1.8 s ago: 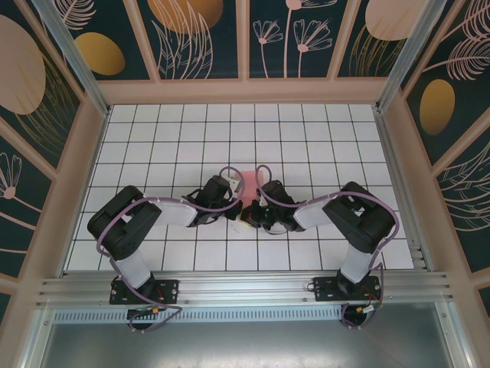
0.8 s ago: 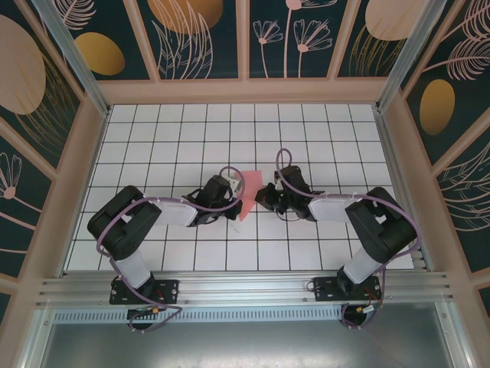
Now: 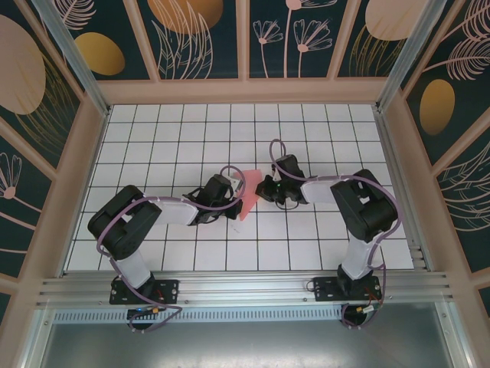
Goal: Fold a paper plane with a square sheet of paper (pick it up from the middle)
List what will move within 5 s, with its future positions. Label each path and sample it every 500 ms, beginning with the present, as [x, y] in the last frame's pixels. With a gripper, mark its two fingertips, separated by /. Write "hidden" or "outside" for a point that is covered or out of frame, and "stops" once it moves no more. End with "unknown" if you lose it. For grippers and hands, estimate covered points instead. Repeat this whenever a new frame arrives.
pink folded paper: [249, 192] [248, 192] [247, 192] [248, 192] [249, 196] [250, 200] [250, 200] [249, 200] [248, 200] stops
robot's left gripper: [240, 206]/[240, 206] [234, 203]/[241, 205] [244, 189]/[245, 189] [242, 202]/[242, 202] [244, 207]/[244, 207] [240, 201]/[241, 201] [238, 206]/[239, 206] [238, 206]/[239, 206] [237, 205]/[239, 206] [236, 203]/[246, 206] [240, 212]/[251, 217]
robot's right gripper: [257, 193]/[257, 193] [259, 189]/[259, 189] [259, 189]/[259, 189] [259, 189]/[260, 189] [263, 183]/[270, 187] [261, 191]/[268, 194] [260, 195]/[267, 200] [257, 194]/[264, 198] [256, 192]/[257, 192] [255, 195]/[255, 195] [254, 195]/[254, 195]

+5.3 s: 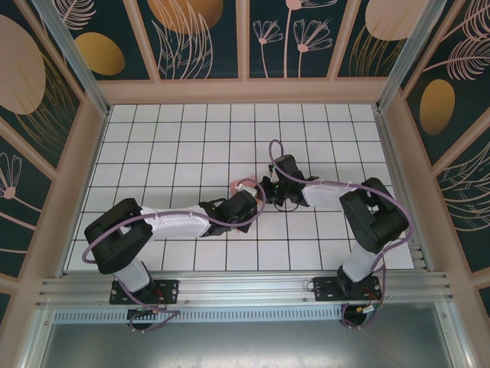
robot's left gripper: [242, 212]/[248, 215] [241, 211]/[248, 214] [240, 211]/[247, 214] [242, 212]/[243, 213] [237, 209]/[246, 214] [240, 211]/[241, 211] [235, 209]/[245, 212] [230, 210]/[242, 214] [231, 210]/[236, 211] [234, 210]/[234, 210] [235, 219]/[235, 219]
robot's right gripper: [254, 195]/[254, 195] [254, 195]/[254, 195] [254, 195]/[254, 195] [254, 195]/[254, 195] [253, 192]/[253, 192] [251, 193]/[251, 193] [249, 191]/[249, 191] [243, 189]/[243, 189] [243, 188]/[243, 188] [244, 188]/[245, 189] [249, 179]/[252, 181]

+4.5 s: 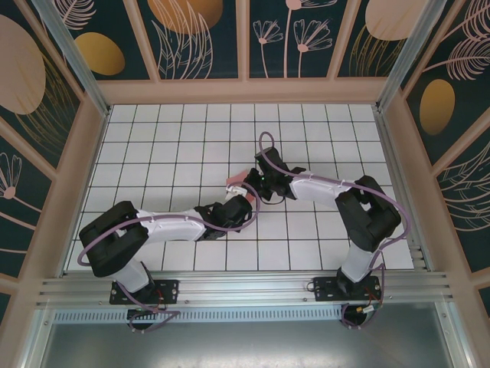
robot's right gripper: [244, 188]/[244, 188] [249, 179]/[252, 181] [239, 181]/[239, 182] [253, 185]/[253, 185] [248, 206]/[248, 206] [248, 204]/[248, 204] [248, 202]/[248, 202] [249, 200]/[249, 200] [249, 200]/[249, 200] [248, 199]/[249, 199] [240, 189]/[240, 189]

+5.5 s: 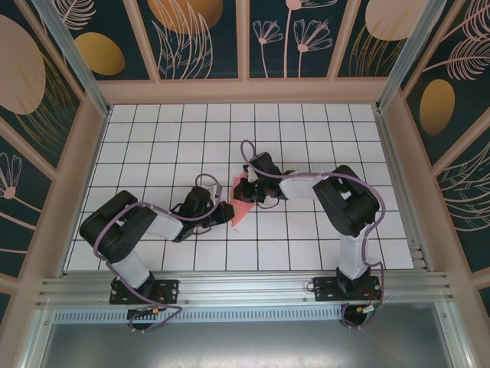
robot's left gripper: [234, 212]/[235, 212] [235, 212]/[236, 212] [236, 211]/[237, 211] [237, 210]/[237, 210] [237, 210]/[239, 209] [234, 208]/[239, 205] stops

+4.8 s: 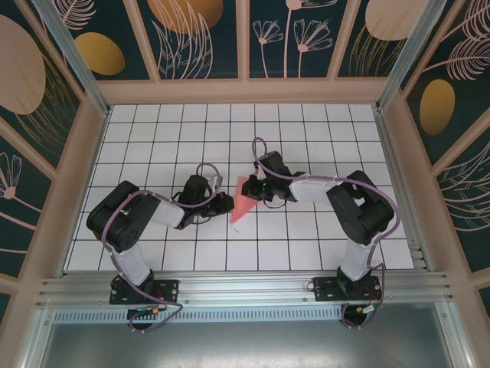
robot's left gripper: [235, 204]/[235, 204] [236, 205]/[236, 204] [236, 205]/[237, 204] [236, 205]/[237, 205] [236, 204]/[237, 204] [236, 204]/[237, 204] [236, 205]/[237, 204] [236, 205]/[237, 204] [236, 205]/[238, 204] [233, 207]/[239, 206] [230, 217]/[233, 216]
robot's right gripper: [243, 192]/[243, 193] [245, 196]/[245, 196] [248, 189]/[248, 189] [251, 189]/[252, 189] [251, 181]/[251, 181] [256, 179]/[256, 180] [259, 177]/[260, 177] [242, 188]/[242, 188] [244, 195]/[244, 195] stops

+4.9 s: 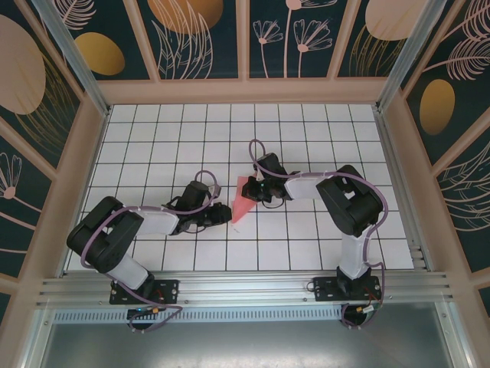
robot's left gripper: [229, 217]/[233, 216] [233, 218]/[235, 218] [233, 213]/[236, 213] [231, 215]/[234, 214] [235, 218]/[236, 218] [237, 220]/[237, 220] [241, 220]/[242, 220] [235, 204]/[238, 204] [238, 203]/[239, 203] stops

